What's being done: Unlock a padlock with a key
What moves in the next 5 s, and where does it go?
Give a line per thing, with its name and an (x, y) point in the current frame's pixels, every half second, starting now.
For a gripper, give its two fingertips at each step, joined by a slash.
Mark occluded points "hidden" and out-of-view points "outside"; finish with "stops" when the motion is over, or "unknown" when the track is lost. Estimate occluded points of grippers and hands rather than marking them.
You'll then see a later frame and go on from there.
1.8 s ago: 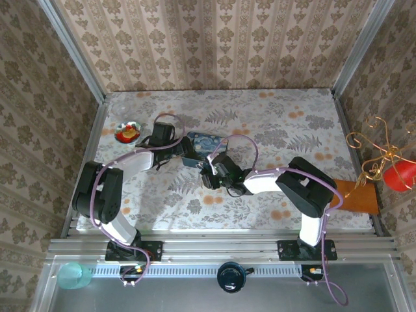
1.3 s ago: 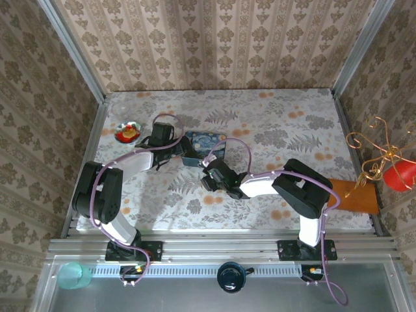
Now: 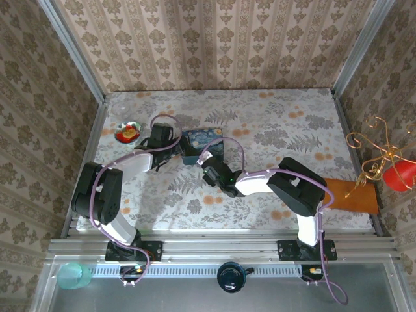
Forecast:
blue Starry Night tin box: (203, 146) (204, 146) (205, 145) (205, 144) (205, 144) (205, 142) (206, 139) stops
small black padlock with key: (205, 166) (206, 165) (207, 164) (203, 165) (202, 164) (202, 161) (202, 160) (203, 159) (204, 158) (207, 158) (208, 158)
robot's left gripper: (172, 148)/(185, 142) (174, 149)/(186, 143) (176, 149)/(188, 143) (175, 149)/(187, 143) (176, 149)/(187, 143) (178, 146)/(189, 139) (179, 142)/(190, 134) (179, 142)/(190, 135) (179, 145)/(189, 137) stops
robot's right gripper: (208, 168)/(212, 164) (206, 169)/(211, 167) (206, 166)/(211, 166) (212, 165)/(213, 165) (211, 163)/(214, 164) (204, 159)/(209, 160) (200, 159)/(208, 160) (201, 159)/(207, 160) (202, 157)/(205, 158) (208, 157)/(209, 158) (209, 157)/(210, 157)

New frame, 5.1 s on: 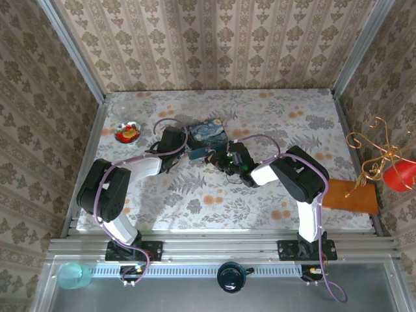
blue Starry Night tin box: (207, 138) (206, 139) (205, 140) (201, 143) (199, 146) (199, 146) (199, 146) (199, 146) (199, 146) (196, 139) (196, 139)
small black padlock with key: (208, 158) (210, 157) (216, 159) (227, 166) (238, 172) (243, 172) (244, 172) (244, 172) hidden hidden (244, 172)
robot's left gripper: (178, 147)/(189, 139) (178, 149)/(189, 141) (177, 150)/(189, 142) (167, 152)/(184, 147) (164, 162)/(183, 162) (165, 161)/(184, 162) (166, 157)/(185, 158) (169, 149)/(189, 152) (178, 157)/(198, 164) (171, 150)/(190, 154) (159, 149)/(183, 151)
robot's right gripper: (210, 157)/(211, 157) (212, 157)/(212, 157) (217, 156)/(217, 157) (228, 164)/(228, 164) (238, 168)/(239, 168) (243, 167)/(245, 167) (244, 164)/(252, 164) (232, 159)/(240, 160) (232, 165)/(242, 165) (236, 170)/(247, 170) (249, 160)/(270, 157)

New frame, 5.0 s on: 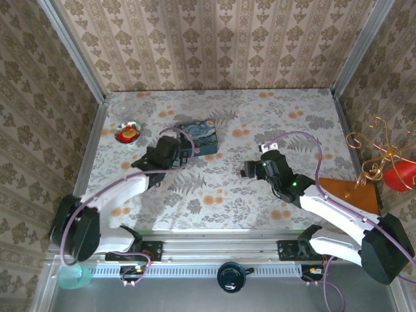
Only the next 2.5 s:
robot's left gripper: (159, 149)/(182, 151) (128, 148)/(153, 146) (124, 155)/(147, 153) (118, 151)/(141, 148) stops
robot's right gripper: (249, 160)/(271, 157) (270, 148)/(295, 146) (273, 146)/(297, 144) (276, 141)/(299, 139) (276, 144)/(298, 143) (276, 144)/(298, 143)

